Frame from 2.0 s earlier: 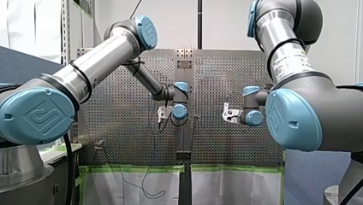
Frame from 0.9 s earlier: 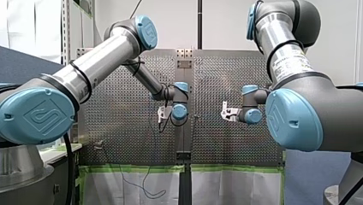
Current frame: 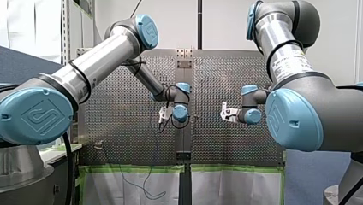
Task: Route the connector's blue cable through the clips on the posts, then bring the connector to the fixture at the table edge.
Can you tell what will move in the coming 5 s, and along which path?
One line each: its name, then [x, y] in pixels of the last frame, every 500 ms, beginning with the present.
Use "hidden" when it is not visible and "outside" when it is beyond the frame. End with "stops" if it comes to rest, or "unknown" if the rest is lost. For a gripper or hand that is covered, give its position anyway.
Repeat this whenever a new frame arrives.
robot's left gripper: [182, 117] [182, 118] [189, 116] [191, 117] [195, 120] [197, 119] [197, 119] [196, 119] [194, 110] [185, 103] [179, 99]

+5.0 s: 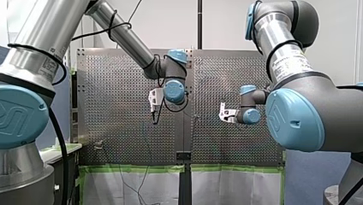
thin blue cable with connector: [152, 143] [152, 142] [151, 142] [151, 142] [151, 142] [152, 141] [153, 139] [155, 136] [159, 131] [162, 127] [163, 126]
robot's left gripper: [179, 99] [179, 91] [175, 84] [167, 85] [159, 107] [153, 114] stops
robot's right gripper: [228, 117] [228, 117] [228, 117] [227, 117] [227, 117] [232, 117] [237, 110] [244, 98] [251, 86] [264, 73] [271, 69]

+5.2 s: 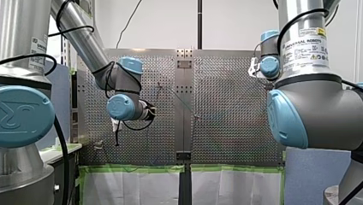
robot's right gripper: [272, 74] [271, 81] [283, 79] [278, 82] [272, 85] [268, 89] [267, 88] [274, 88] [272, 87] stops

